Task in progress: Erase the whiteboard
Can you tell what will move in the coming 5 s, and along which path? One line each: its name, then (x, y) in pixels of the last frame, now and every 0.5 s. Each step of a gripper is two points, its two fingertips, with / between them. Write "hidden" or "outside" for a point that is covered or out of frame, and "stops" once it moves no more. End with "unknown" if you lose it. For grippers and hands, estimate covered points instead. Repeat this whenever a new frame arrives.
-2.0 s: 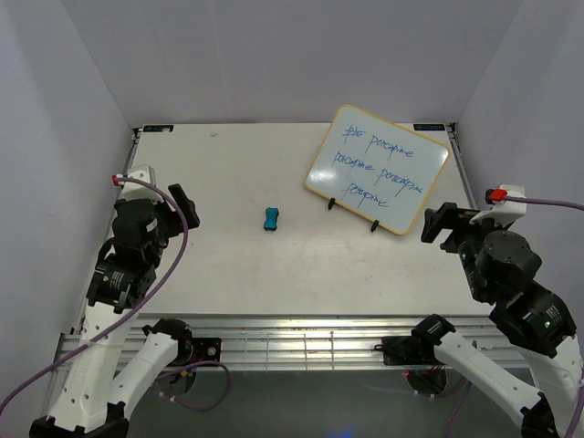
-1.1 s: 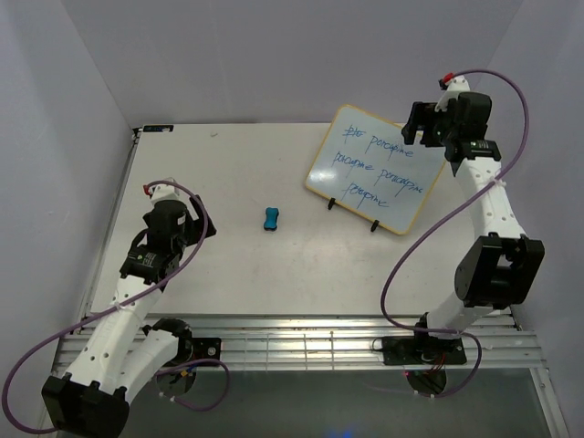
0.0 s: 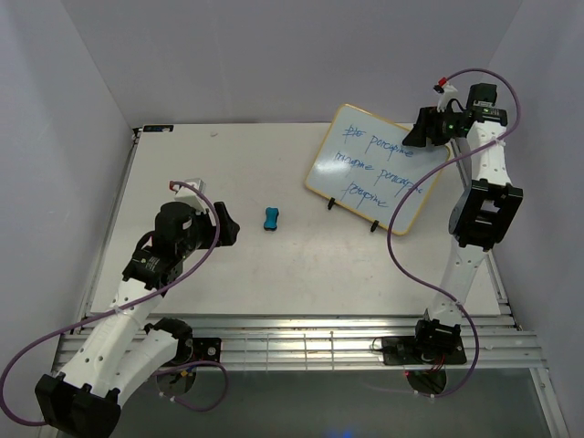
yellow-framed whiteboard: (376, 169) (377, 171) (376, 172) (374, 170) (377, 167) (379, 147) (359, 171) (356, 232) (352, 241) (349, 245) (346, 247)
robot's left gripper: (209, 227)/(238, 226) (212, 227)/(240, 227) (212, 228)/(240, 227) (213, 228)/(241, 228) (211, 228)/(239, 227) (199, 229)/(229, 224) (197, 232)/(226, 224) (213, 227)/(240, 216) (240, 233)/(269, 227) (244, 218)/(274, 212) (234, 204)/(265, 197)
robot's right gripper: (403, 143)/(417, 141) (403, 143)/(410, 142) (403, 147)/(407, 146) (396, 148)/(397, 148) (400, 144)/(400, 144) (404, 128)/(405, 128) (388, 159)/(389, 159) (380, 221)/(381, 221) (376, 228)/(377, 228) (373, 234)/(374, 233) (372, 234)/(372, 234)

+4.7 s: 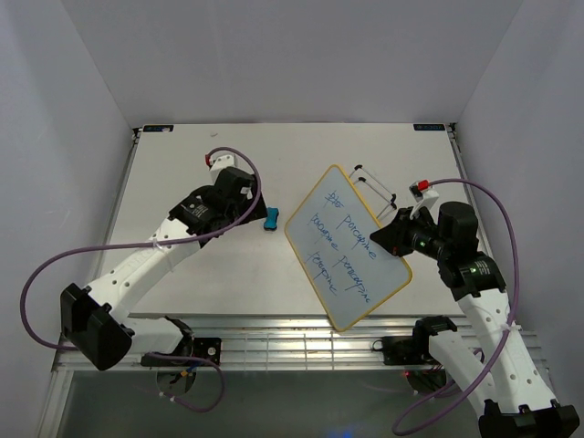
blue bone-shaped eraser: (271, 219) (271, 219) (271, 219) (271, 219) (271, 219) (271, 219) (271, 219) (271, 219) (269, 218) (295, 209) (312, 198)
robot's left gripper: (230, 215)/(261, 207) (231, 204)/(263, 198) (236, 217)/(266, 213) (244, 221)/(272, 218) (258, 209)/(280, 208) (263, 212)/(276, 212) (263, 215)/(277, 215) (265, 217)/(275, 217) (265, 219)/(273, 219) (285, 205)/(292, 206) (310, 192)/(317, 195)

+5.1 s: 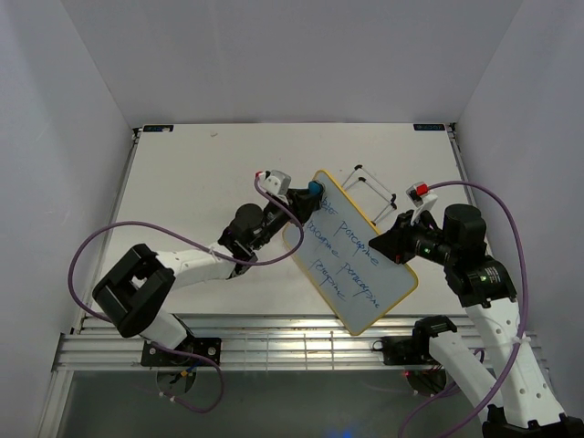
yellow-framed whiteboard: (349, 252) (346, 247) (347, 240) (347, 241) (348, 244) (348, 245) (348, 245) (349, 246) (339, 248) (343, 232) (344, 231)
blue bone-shaped eraser: (315, 194) (328, 208) (313, 198) (307, 187) (312, 186) (325, 190) (327, 182) (344, 195) (355, 230) (322, 203) (335, 197)
robot's left gripper: (313, 191)/(320, 195) (324, 202)/(331, 207) (316, 200)/(324, 204) (314, 186)/(322, 190) (325, 187)/(332, 192) (324, 187)/(332, 192) (328, 180)/(335, 185) (341, 191)/(347, 197) (355, 231)/(362, 238) (318, 200)/(325, 204) (344, 196)/(351, 201)
robot's right gripper: (370, 240)/(371, 240) (367, 235)/(368, 235) (368, 228)/(368, 228) (369, 231)/(369, 230) (369, 232)/(370, 232) (370, 232)/(370, 231) (371, 232)/(372, 232) (372, 232)/(372, 232) (365, 233)/(366, 232) (367, 222)/(367, 222) (368, 222)/(368, 222)

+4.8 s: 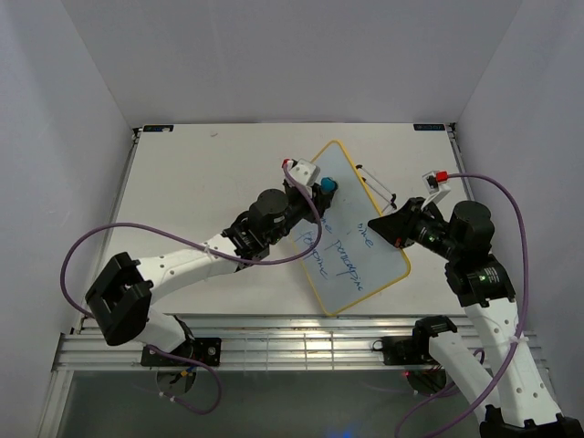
yellow-framed whiteboard: (346, 228) (340, 237) (340, 234) (336, 226) (336, 222) (340, 234) (337, 245) (334, 240) (333, 232) (336, 235) (334, 240)
blue bone-shaped eraser: (327, 191) (353, 209) (349, 224) (369, 246) (343, 216) (321, 199) (291, 198) (304, 221) (300, 212) (307, 205) (294, 200)
robot's left gripper: (325, 189)/(333, 194) (350, 206)/(357, 211) (337, 219)/(345, 224) (371, 248)/(378, 255) (344, 217)/(351, 222) (324, 204)/(333, 208) (285, 190)/(292, 192) (298, 220)/(304, 224) (293, 208)/(300, 212) (300, 197)/(307, 202) (293, 199)/(301, 202)
robot's right gripper: (369, 221)/(369, 221) (366, 226)/(367, 226) (365, 223)/(365, 223) (366, 217)/(367, 217) (366, 214)/(366, 214) (367, 227)/(368, 227) (365, 232)/(365, 232) (360, 228)/(360, 228) (360, 223)/(361, 223) (361, 224)/(362, 224) (360, 230)/(361, 230)

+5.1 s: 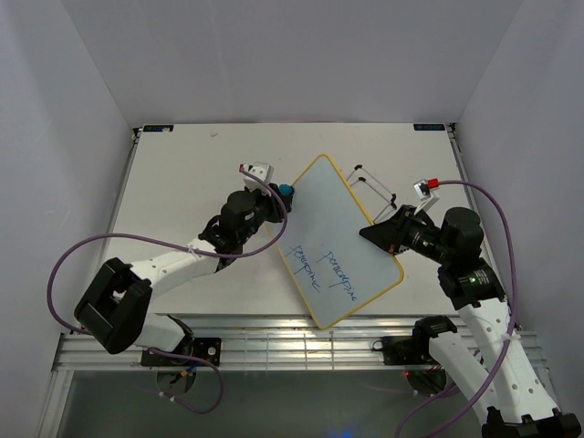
yellow-framed whiteboard: (333, 241) (338, 235) (334, 222) (333, 230) (330, 250) (329, 249) (329, 245) (331, 245) (328, 245) (327, 246) (331, 251)
blue bone-shaped eraser: (285, 196) (322, 245) (329, 243) (288, 215) (306, 247) (339, 274) (329, 272) (327, 271) (339, 285) (300, 257) (283, 244)
robot's left gripper: (284, 196)/(291, 198) (320, 244)/(327, 249) (330, 240)/(337, 245) (282, 211)/(290, 213) (310, 247)/(317, 252) (345, 277)/(350, 285) (337, 281)/(342, 288) (317, 263)/(323, 268) (352, 291)/(358, 299) (297, 254)/(304, 257) (279, 242)/(286, 243)
robot's right gripper: (360, 229)/(361, 229) (362, 225)/(364, 225) (361, 217)/(363, 217) (360, 223)/(361, 223) (356, 236)/(357, 237) (357, 235)/(358, 235) (356, 233)/(357, 233) (359, 231)/(360, 232) (356, 233)/(357, 234) (356, 233)/(357, 233) (358, 238)/(359, 238)

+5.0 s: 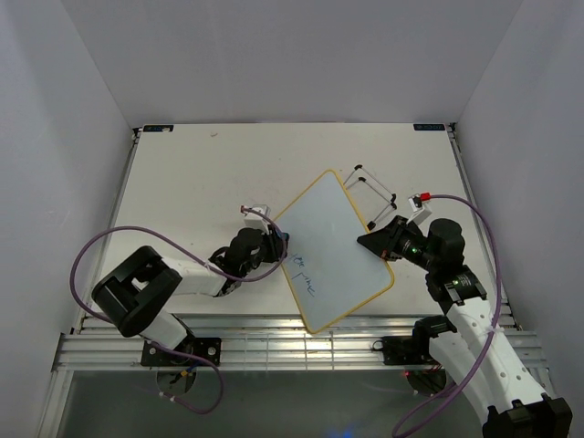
yellow-framed whiteboard: (331, 251) (332, 246) (332, 245) (334, 242) (335, 240) (335, 240) (338, 237) (339, 236) (334, 240) (326, 246) (332, 231)
blue bone-shaped eraser: (282, 243) (327, 264) (300, 251) (290, 252) (297, 257) (314, 267) (300, 260) (310, 267) (307, 266) (287, 253) (255, 249)
robot's left gripper: (281, 242)/(287, 243) (327, 264)/(333, 268) (297, 251)/(303, 251) (285, 254)/(291, 252) (299, 258)/(306, 258) (318, 270)/(325, 273) (291, 260)/(297, 258) (301, 263)/(308, 263) (342, 286)/(349, 290) (285, 251)/(292, 251) (247, 246)/(254, 243)
robot's right gripper: (358, 238)/(359, 238) (360, 234)/(360, 234) (360, 232)/(360, 232) (360, 230)/(361, 231) (361, 229)/(362, 229) (362, 229)/(362, 229) (362, 227)/(363, 227) (363, 225)/(364, 225) (362, 225)/(363, 225) (355, 231)/(356, 232) (360, 222)/(361, 221)

